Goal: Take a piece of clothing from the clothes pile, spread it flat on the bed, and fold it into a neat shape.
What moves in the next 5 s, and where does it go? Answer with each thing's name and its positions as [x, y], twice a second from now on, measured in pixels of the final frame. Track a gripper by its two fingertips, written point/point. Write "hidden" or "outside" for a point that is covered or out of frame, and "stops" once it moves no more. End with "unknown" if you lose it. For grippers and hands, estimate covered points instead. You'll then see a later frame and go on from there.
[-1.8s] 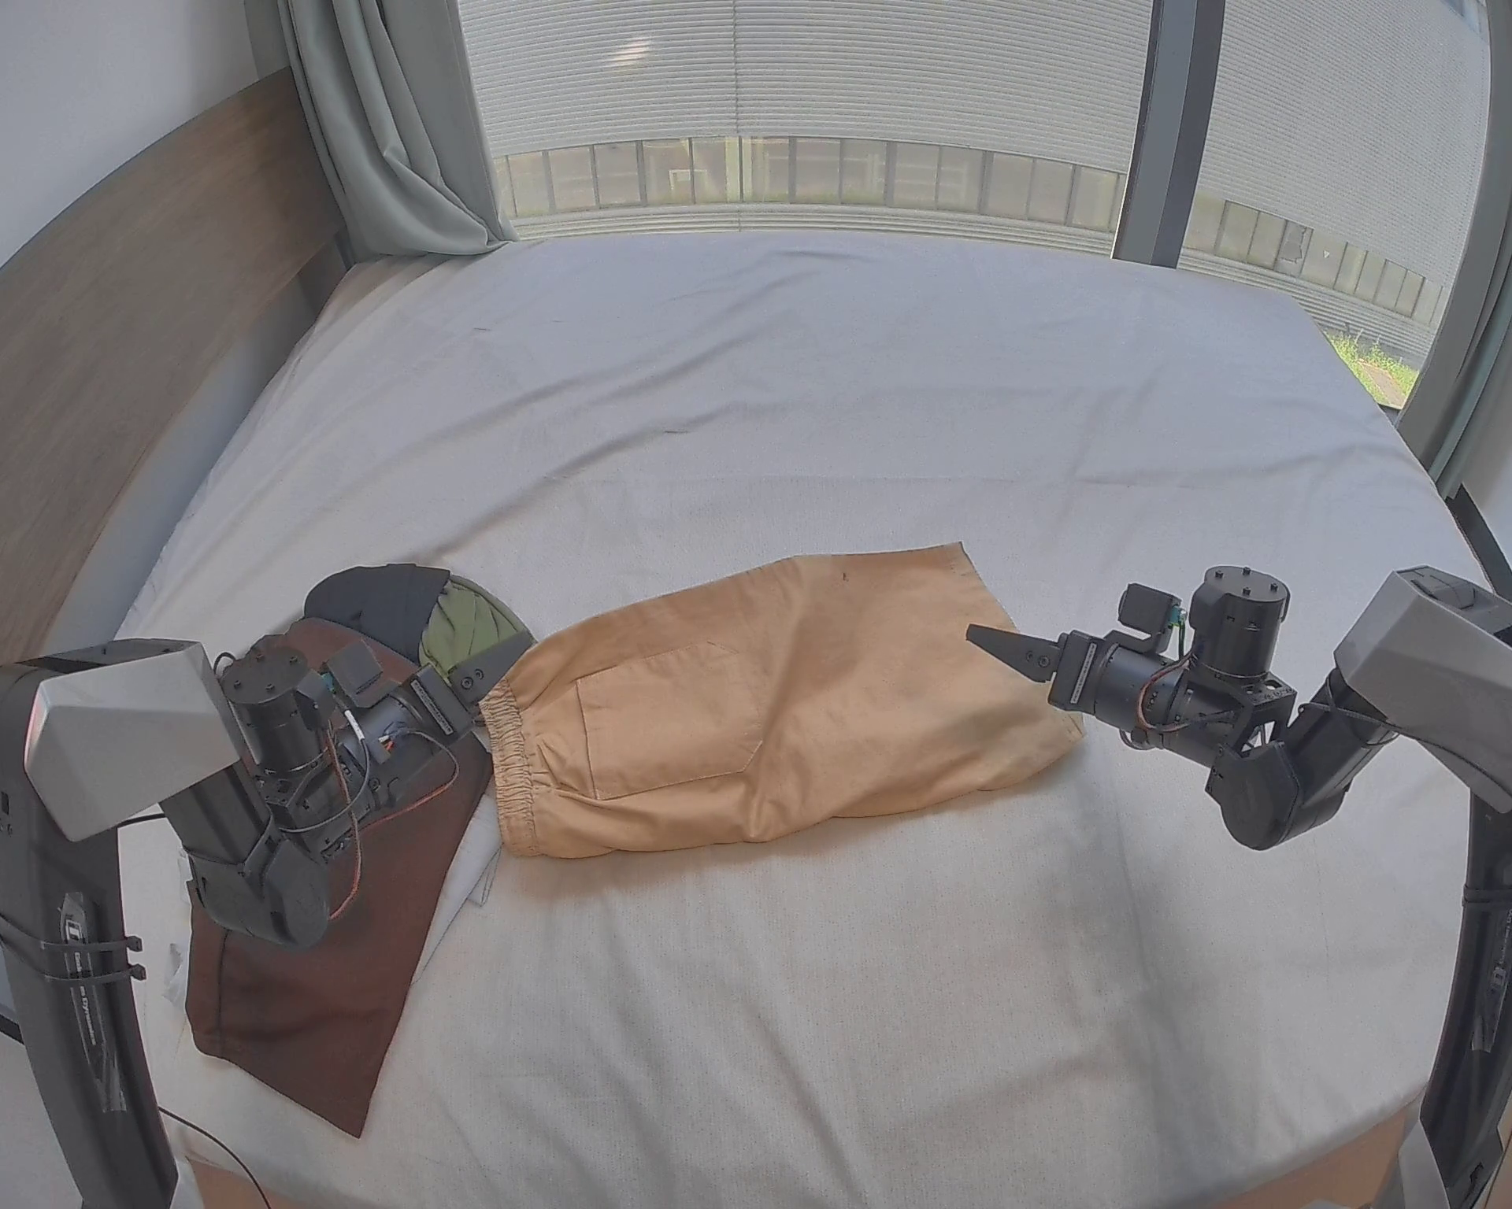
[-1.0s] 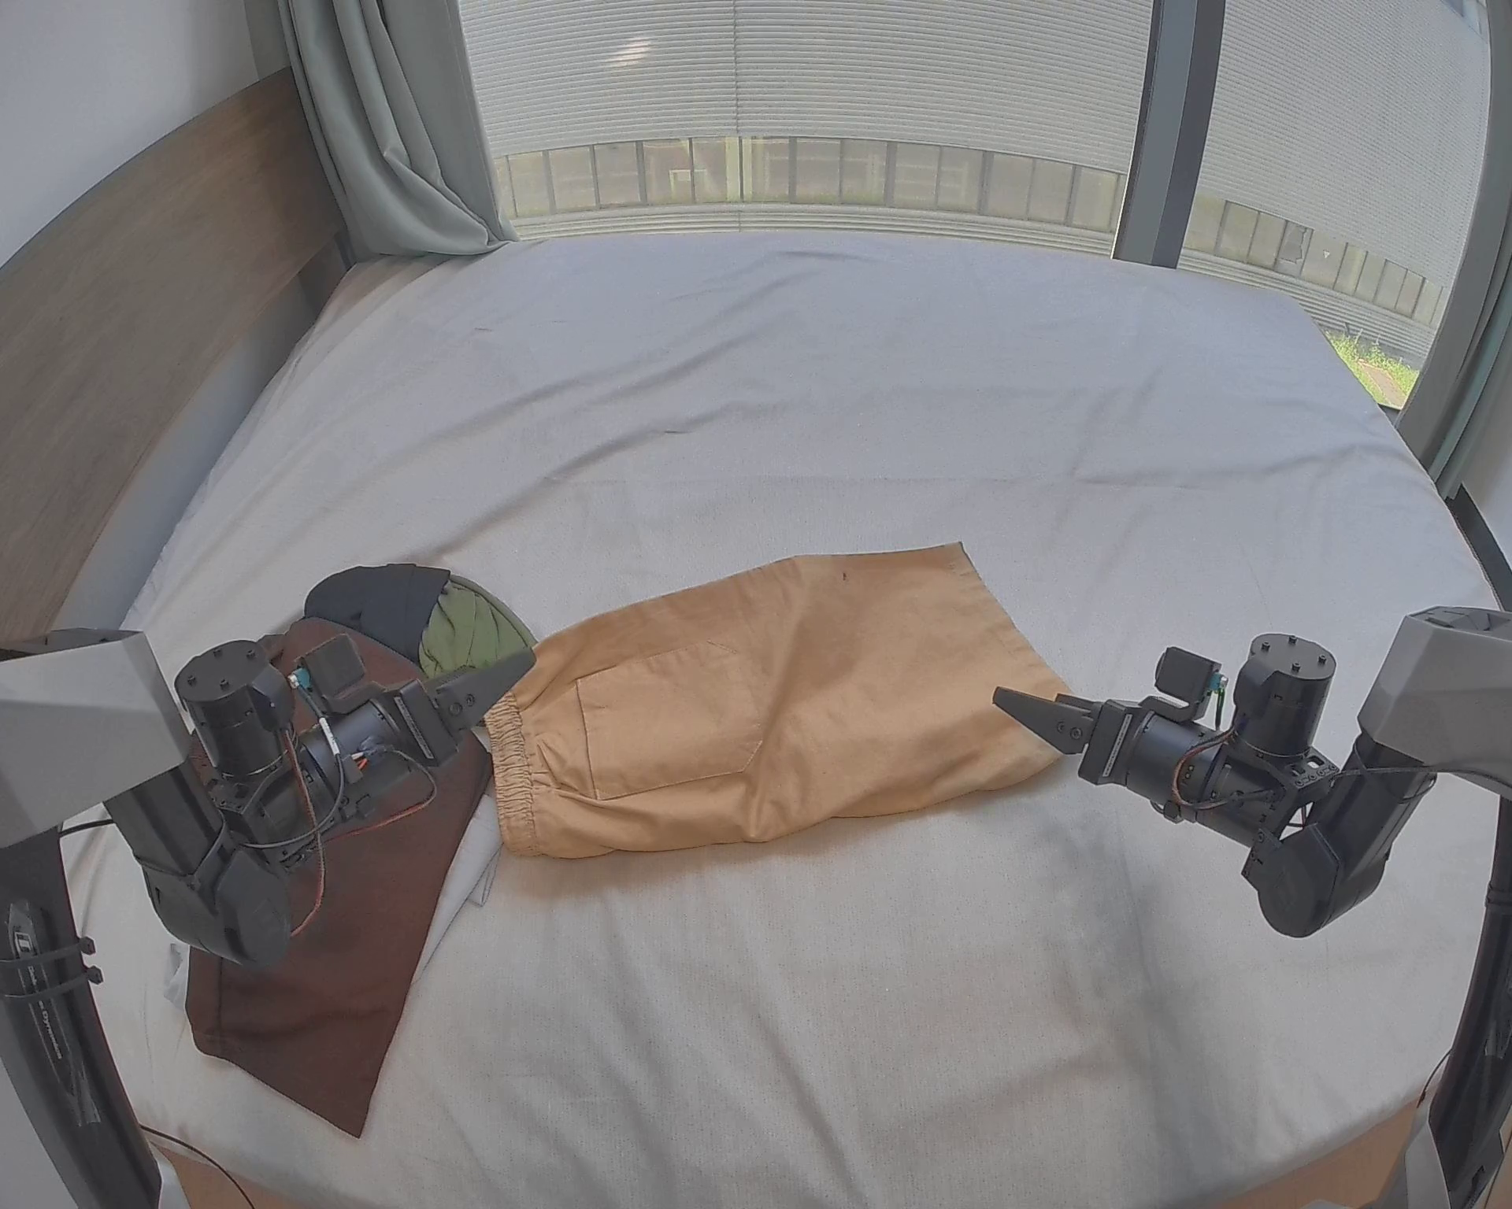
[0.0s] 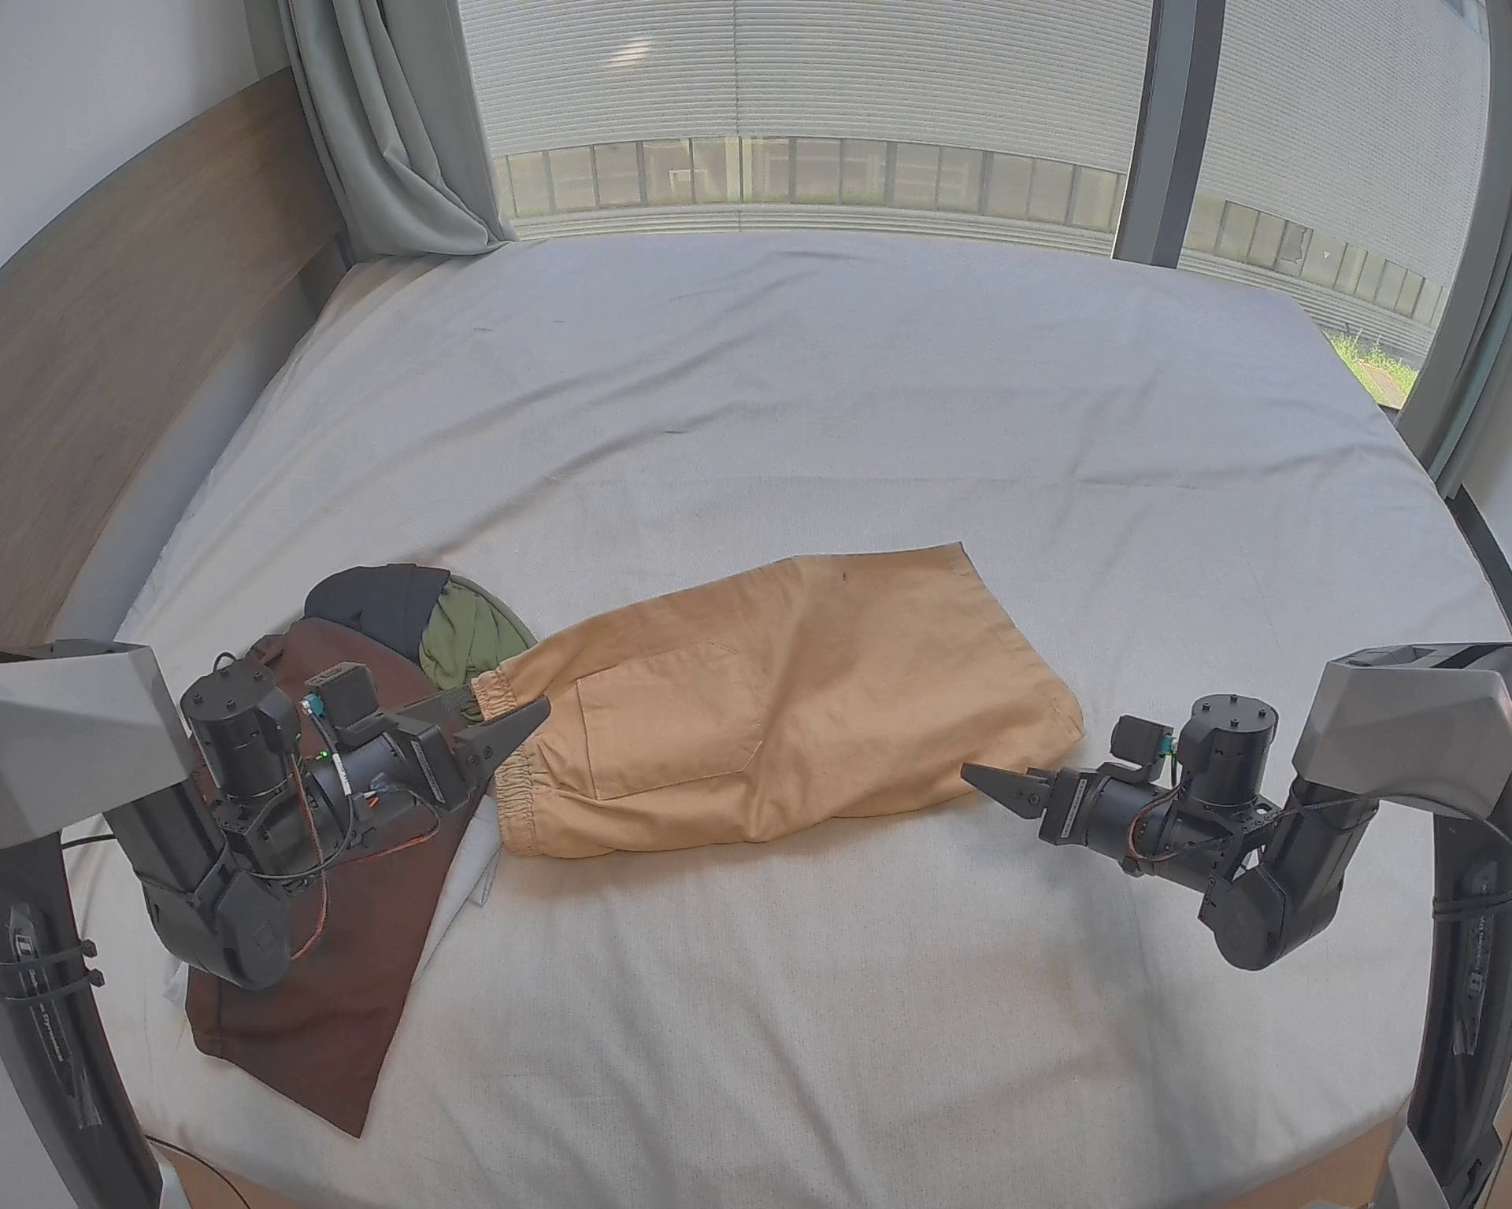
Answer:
tan shorts: [789, 706] [789, 706] [789, 706] [789, 706] [789, 706] [791, 708] [801, 716] [819, 745] [846, 788] [860, 808] [862, 814]
robot's left gripper: [472, 695]/[546, 708] [473, 698]/[547, 711] [473, 698]/[547, 711] [475, 701]/[549, 714] [481, 705]/[555, 720] [495, 711]/[563, 731] [498, 715]/[563, 738] [499, 718]/[564, 740] [500, 725]/[565, 747] [508, 739]/[572, 760] [517, 752]/[580, 776]
robot's right gripper: [966, 765]/[1029, 768] [956, 777]/[1020, 783] [921, 762]/[982, 781] [907, 741]/[961, 770] [929, 760]/[942, 767] [939, 763]/[943, 765] [960, 772]/[964, 774] [981, 817]/[985, 818] [1013, 889]/[1017, 889] [1026, 918]/[1031, 918] [1013, 927]/[1043, 923]

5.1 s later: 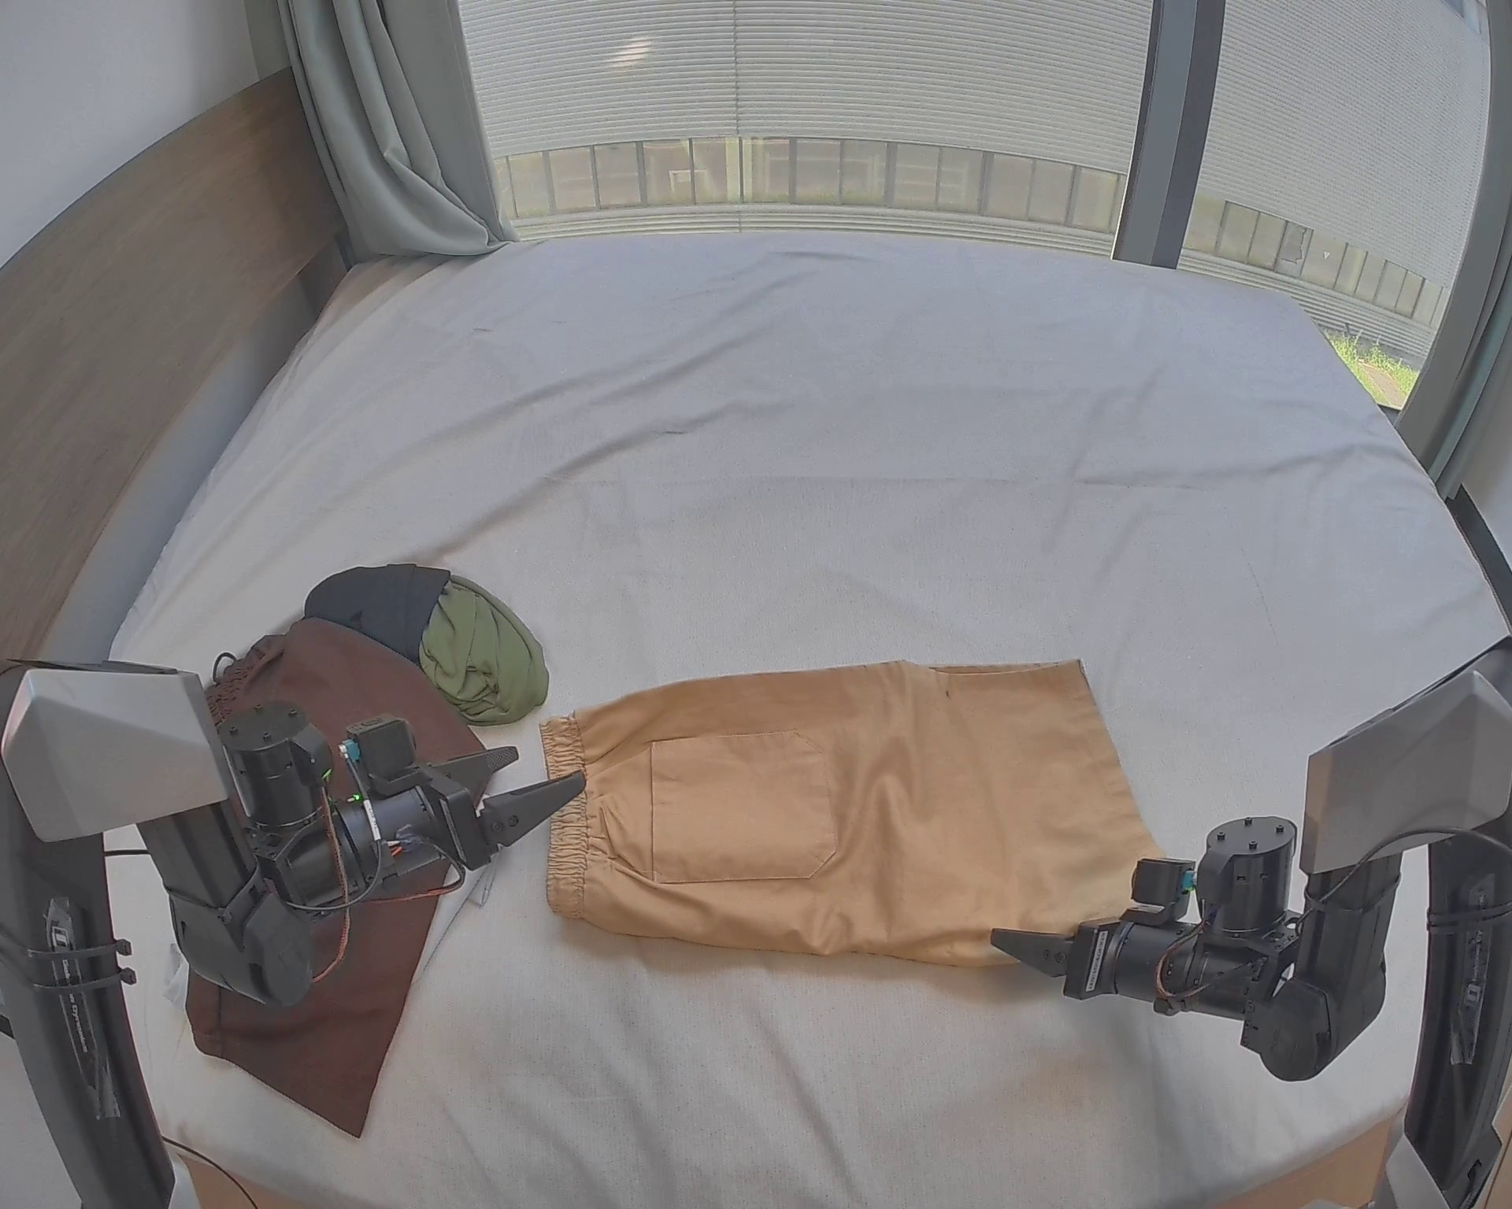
robot's left gripper: [518, 755]/[582, 782] [519, 739]/[583, 768] [518, 732]/[582, 762] [517, 736]/[582, 767] [514, 732]/[578, 763] [516, 736]/[579, 767] [527, 763]/[589, 792] [546, 822]/[607, 847] [560, 859]/[618, 877] [590, 888]/[643, 877] [604, 856]/[659, 817]
robot's right gripper: [996, 931]/[1055, 924] [983, 990]/[1055, 971] [974, 959]/[1035, 932] [1008, 889]/[1070, 882] [1010, 893]/[1073, 889] [1016, 827]/[1077, 818] [1015, 818]/[1076, 808] [1009, 823]/[1070, 812] [1003, 834]/[1065, 822] [996, 845]/[1058, 832] [994, 849]/[1057, 836]

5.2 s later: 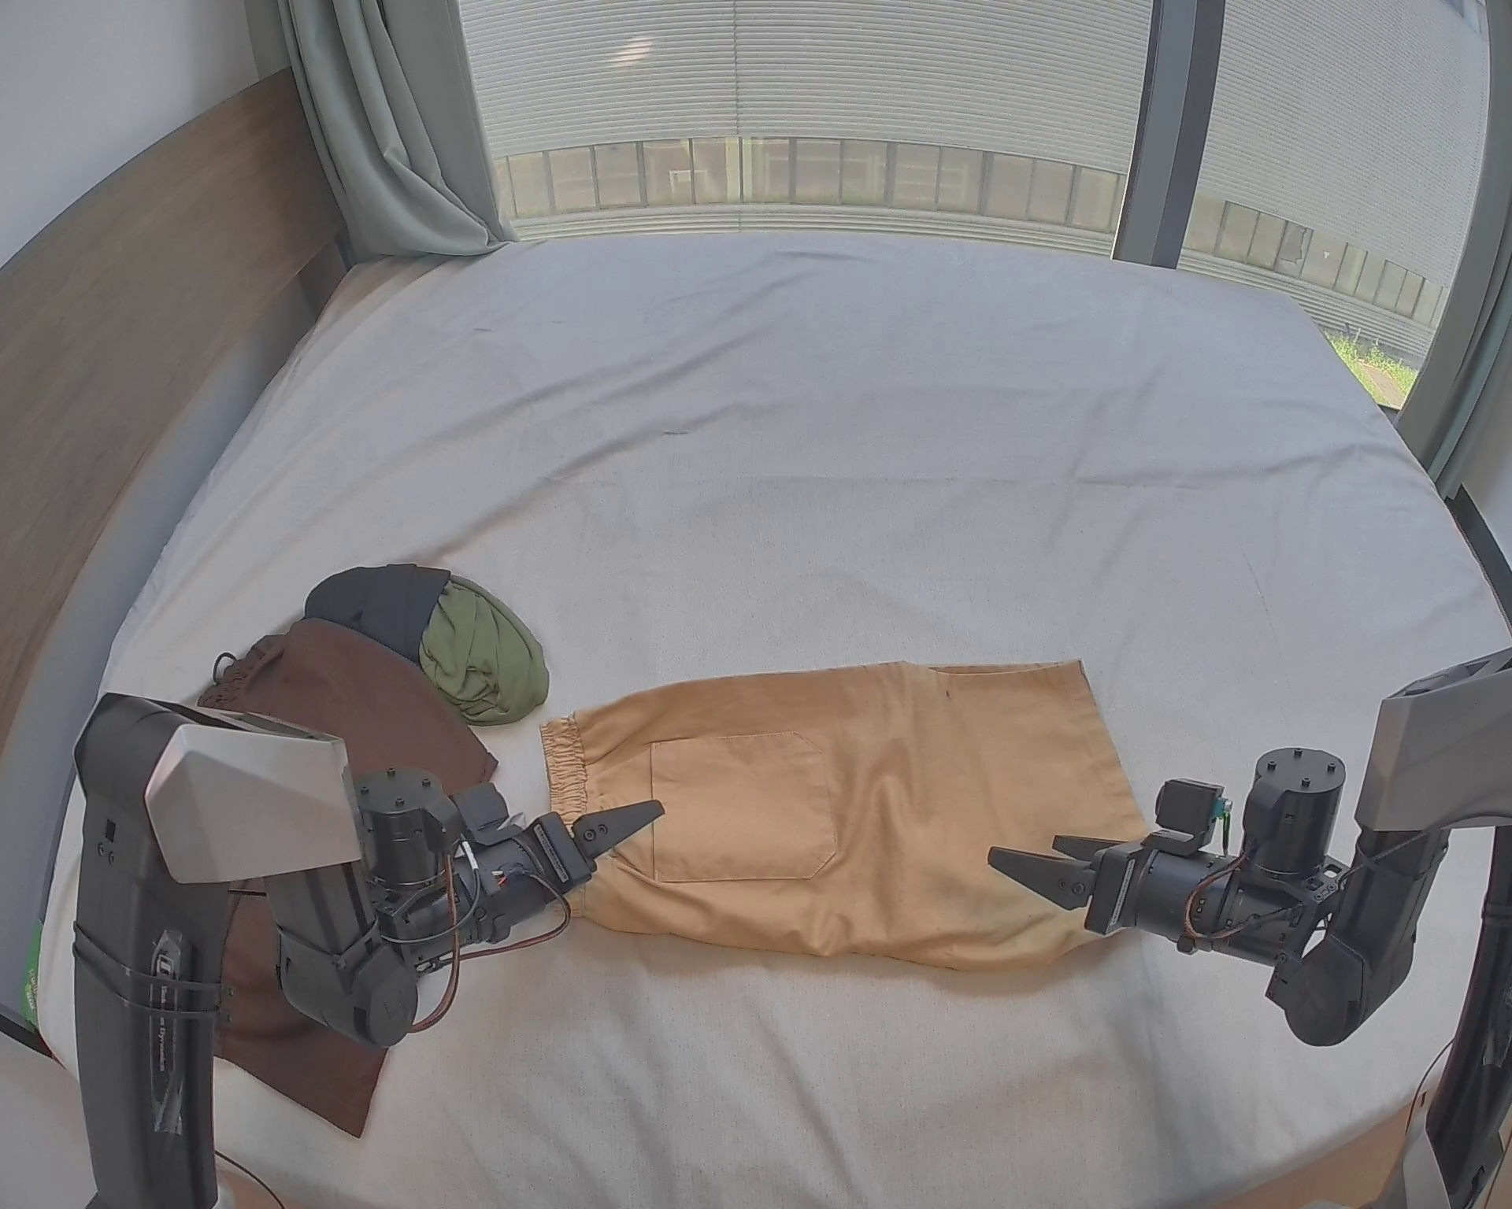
tan shorts: [862, 815] [862, 815] [862, 815] [857, 815] [843, 816] [829, 819] [810, 823] [775, 830] [756, 834] stops
robot's left gripper: [606, 851]/[661, 813] [617, 839]/[642, 821] [622, 833]/[629, 828] [610, 830]/[617, 826] [590, 819]/[598, 816] [574, 823]/[582, 821] [555, 816]/[561, 814] [517, 808]/[523, 805] [495, 801]/[501, 799] [485, 795]/[490, 793] [484, 795]/[489, 793]

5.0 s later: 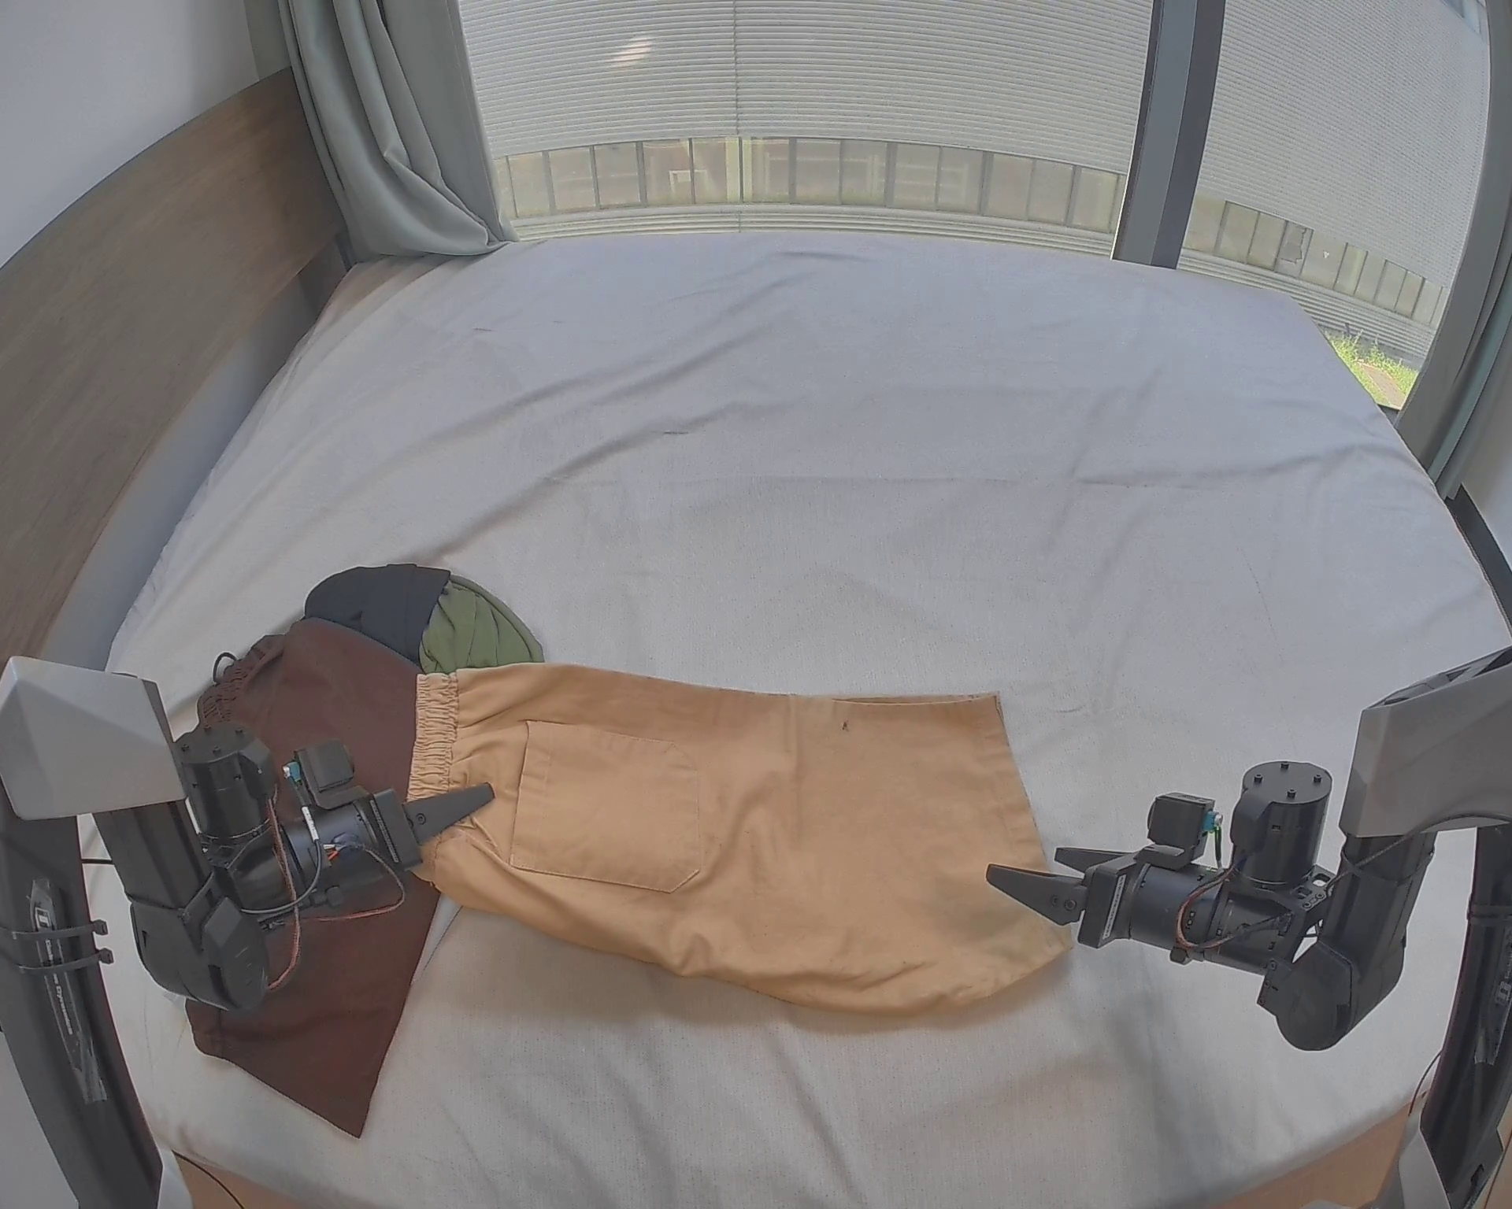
tan shorts: [749, 834] [754, 828] [759, 826] [763, 824] [772, 817] [791, 810] [813, 814] [836, 819] [860, 827] [876, 835] [884, 841]
robot's left gripper: [484, 795]/[489, 793] [506, 777]/[512, 776] [523, 770]/[529, 769] [534, 763]/[541, 762] [551, 728]/[557, 727] [605, 704]/[612, 701] [664, 708]/[672, 706] [713, 720]/[720, 719] [770, 730]/[778, 727] [826, 746]/[834, 743] [875, 782]/[883, 780]
robot's right gripper: [991, 867]/[1058, 850] [992, 867]/[1058, 849] [992, 866]/[1059, 849] [992, 866]/[1059, 848] [993, 863]/[1060, 845] [1002, 844]/[1068, 826] [1004, 836]/[1071, 818] [1005, 831]/[1071, 814] [1005, 810]/[1071, 795] [1016, 770]/[1081, 758] [1019, 761]/[1083, 752]

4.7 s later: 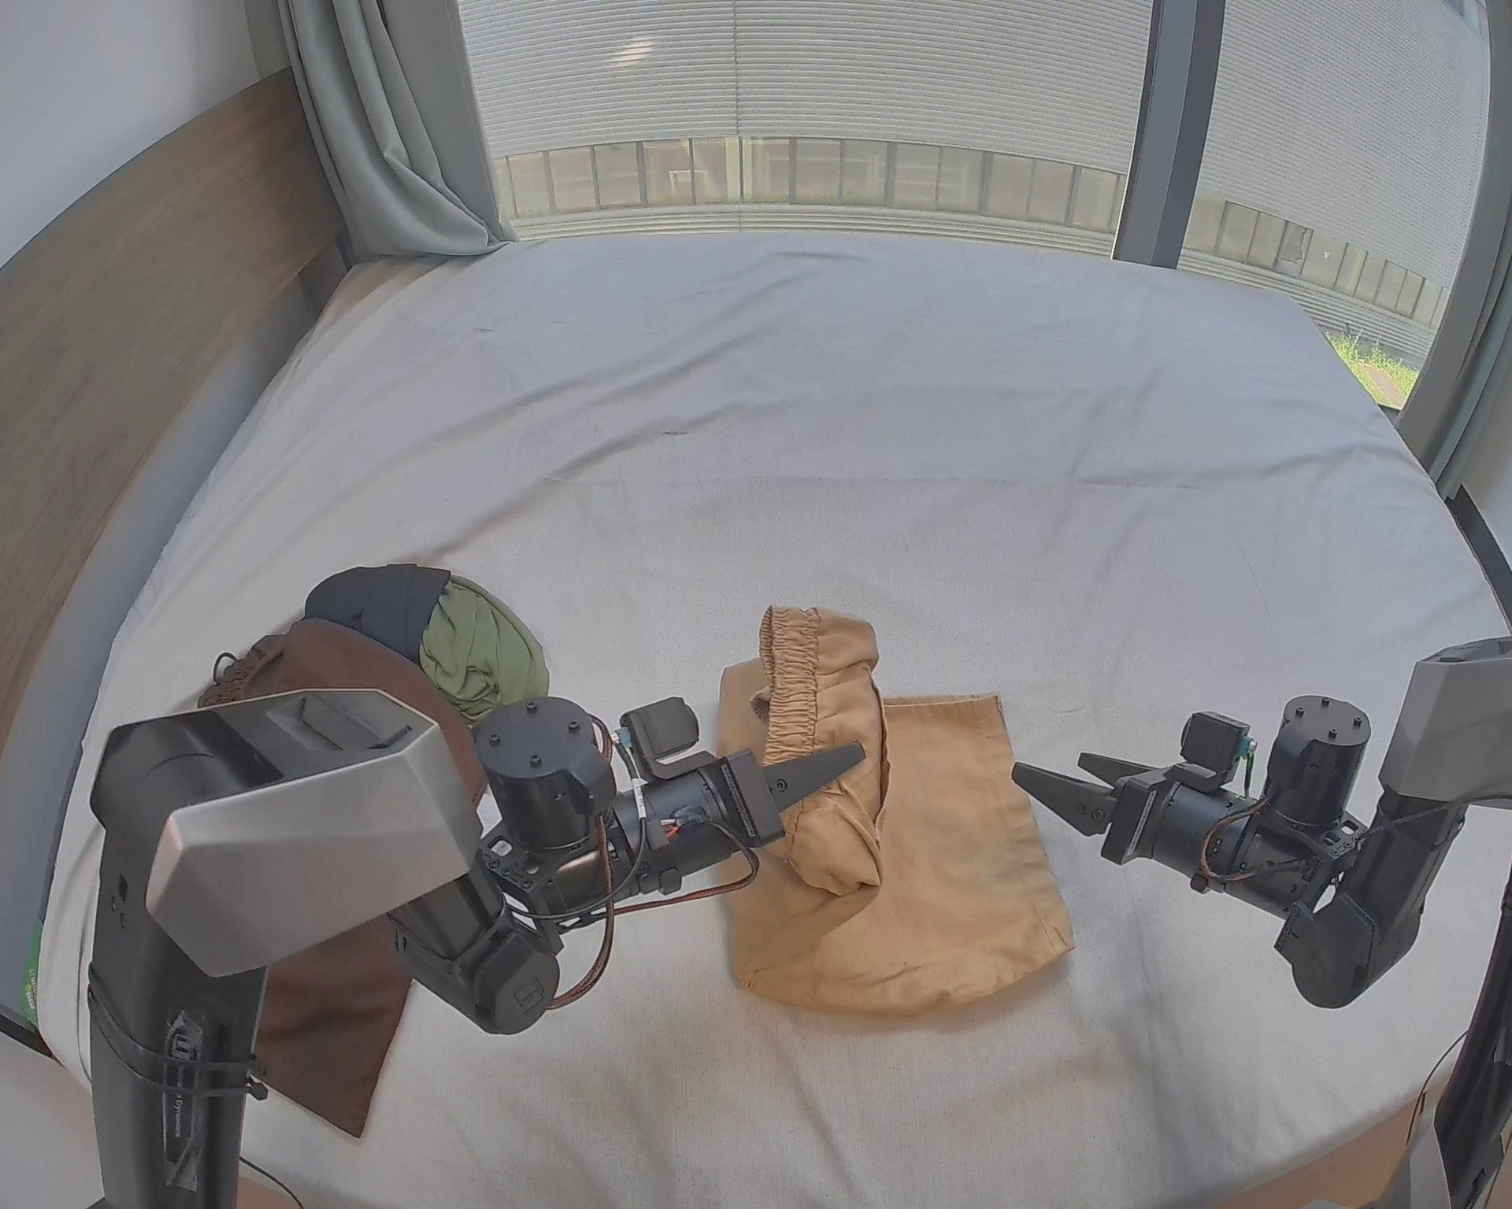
robot's left gripper: [851, 757]/[859, 754] [880, 791]/[888, 789] [877, 789]/[905, 779] [877, 778]/[943, 757] [868, 772]/[938, 755] [781, 765]/[854, 753] [644, 722]/[700, 705] [586, 738]/[642, 738] [544, 732]/[610, 762] [483, 730]/[557, 801] [414, 724]/[492, 818]
robot's right gripper: [1018, 766]/[1083, 755] [1019, 759]/[1083, 750] [1019, 757]/[1083, 748] [1020, 758]/[1084, 750] [1015, 769]/[1079, 759] [967, 828]/[1032, 819] [935, 888]/[1006, 878] [934, 939]/[1008, 928] [937, 922]/[1011, 911] [939, 906]/[1013, 890] [953, 893]/[1026, 879]

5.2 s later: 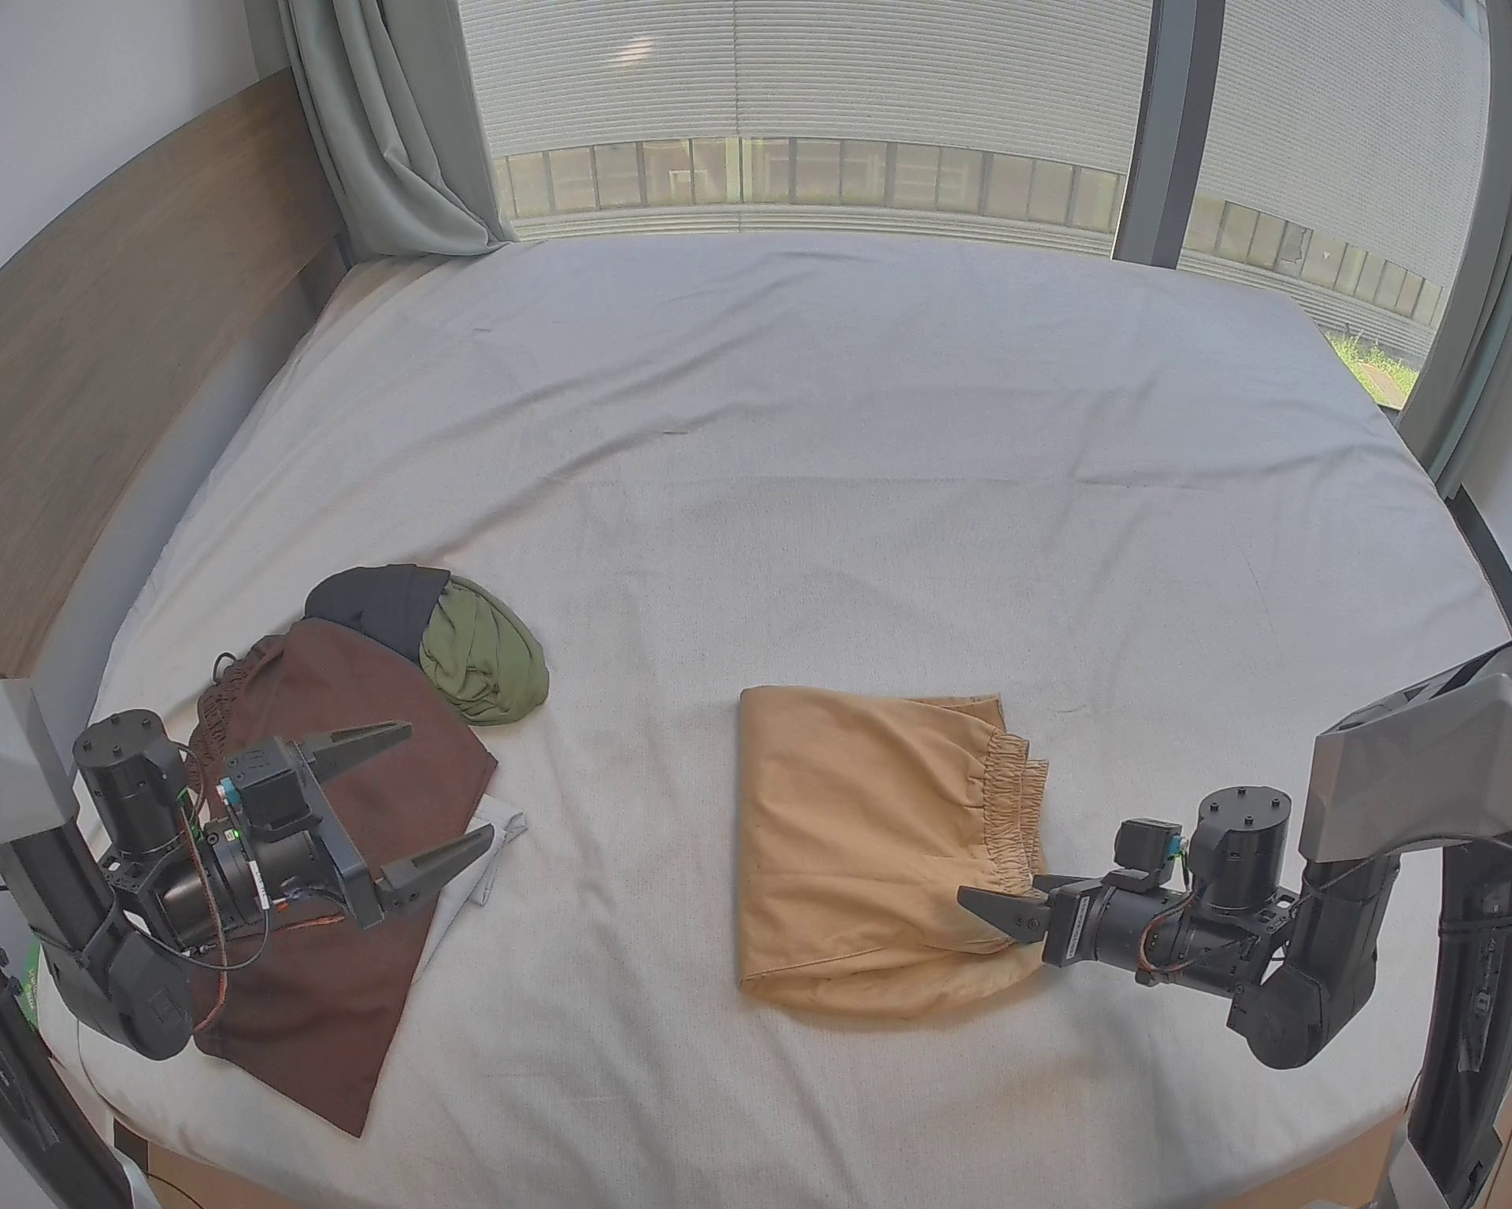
tan shorts: [886, 855] [886, 855] [886, 855] [886, 855] [886, 855] [885, 842] [885, 821] [884, 800] [869, 763] [844, 715] [824, 678]
robot's left gripper: [411, 734]/[488, 833] [407, 746]/[484, 845] [407, 750]/[483, 851] [406, 750]/[483, 850] [406, 751]/[483, 851] [406, 755]/[482, 854] [406, 755]/[482, 855] [406, 759]/[483, 859] stops
robot's right gripper: [963, 888]/[1036, 876] [995, 911]/[1067, 899] [967, 915]/[1037, 915] [948, 912]/[1018, 913] [979, 916]/[989, 916] [969, 884]/[980, 884] [950, 836]/[961, 835] [957, 779]/[968, 779] [952, 729]/[963, 729] [926, 666]/[935, 666] [897, 600]/[904, 600]

